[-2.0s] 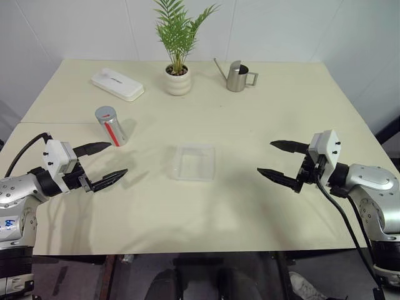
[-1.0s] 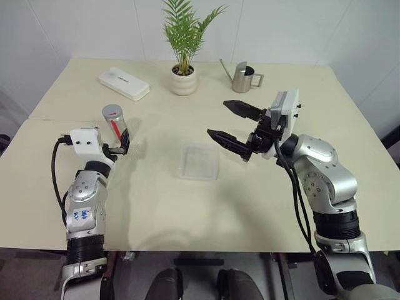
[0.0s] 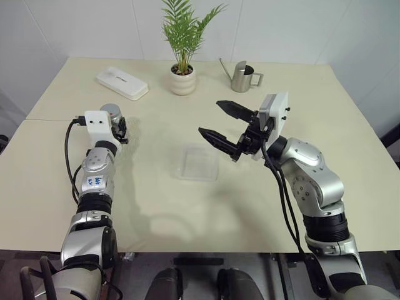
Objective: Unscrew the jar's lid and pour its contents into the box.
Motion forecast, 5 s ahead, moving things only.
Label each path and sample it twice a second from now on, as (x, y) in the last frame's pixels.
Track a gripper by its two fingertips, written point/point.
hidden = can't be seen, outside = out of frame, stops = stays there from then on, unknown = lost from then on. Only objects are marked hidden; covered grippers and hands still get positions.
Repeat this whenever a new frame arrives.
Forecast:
silver jar with red stripe: (115, 126) (134, 116) (171, 150) (175, 152) (182, 160) (191, 164) (182, 154) (183, 151) (182, 149) (184, 151) (185, 151)
gray lid with red mark: (110, 111) (125, 97) (167, 130) (172, 132) (181, 142) (191, 148) (180, 136) (181, 133) (179, 131) (182, 133) (184, 132)
left gripper: (103, 118)/(123, 117) (124, 105)/(146, 109) (171, 135)/(181, 150) (176, 136)/(186, 153) (187, 145)/(194, 164) (197, 150)/(202, 172) (186, 138)/(193, 159) (187, 136)/(196, 156) (186, 134)/(195, 151) (188, 137)/(198, 155) (189, 137)/(199, 155)
right gripper: (216, 102)/(198, 129) (211, 105)/(192, 131) (177, 115)/(160, 141) (173, 120)/(159, 142) (169, 131)/(166, 155) (171, 136)/(176, 166) (173, 116)/(169, 154) (166, 107)/(157, 141) (205, 101)/(199, 131) (195, 100)/(190, 130) (163, 109)/(156, 142)

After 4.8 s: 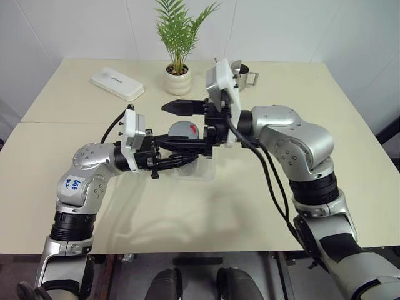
silver jar with red stripe: (185, 151) (185, 151) (184, 149) (184, 150) (184, 152) (182, 153) (180, 147) (176, 133) (180, 114) (189, 121) (197, 127)
gray lid with red mark: (184, 133) (183, 132) (181, 131) (181, 133) (181, 134) (225, 114) (268, 147) (285, 177) hidden hidden hidden
left gripper: (189, 137)/(199, 156) (189, 136)/(198, 155) (187, 135)/(196, 152) (187, 136)/(196, 155) (187, 137)/(196, 157) (186, 139)/(195, 158) (184, 135)/(193, 151) (179, 122)/(188, 136) (181, 106)/(191, 126) (194, 123)/(202, 125) (204, 134)/(211, 129)
right gripper: (161, 108)/(154, 141) (166, 111)/(159, 144) (190, 110)/(184, 142) (178, 114)/(173, 147) (169, 118)/(164, 151) (214, 102)/(207, 122) (265, 135)/(252, 146) (273, 146)/(257, 164) (241, 145)/(227, 171) (240, 142)/(225, 166) (238, 141)/(223, 164)

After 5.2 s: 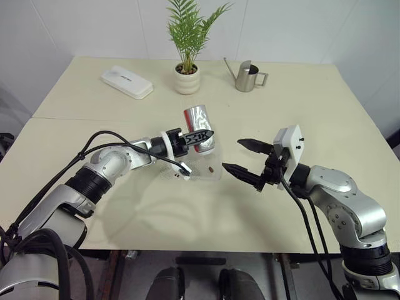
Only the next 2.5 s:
silver jar with red stripe: (199, 129) (156, 106) (97, 126) (93, 130) (91, 132) (88, 134)
left gripper: (207, 137)/(214, 133) (150, 99)/(167, 111) (85, 122)/(104, 118) (90, 132)/(109, 137) (99, 142)/(117, 159) (118, 146)/(132, 174)
right gripper: (237, 141)/(222, 164) (236, 145)/(222, 169) (245, 140)/(234, 166) (248, 144)/(238, 170) (251, 148)/(243, 177) (257, 152)/(251, 181)

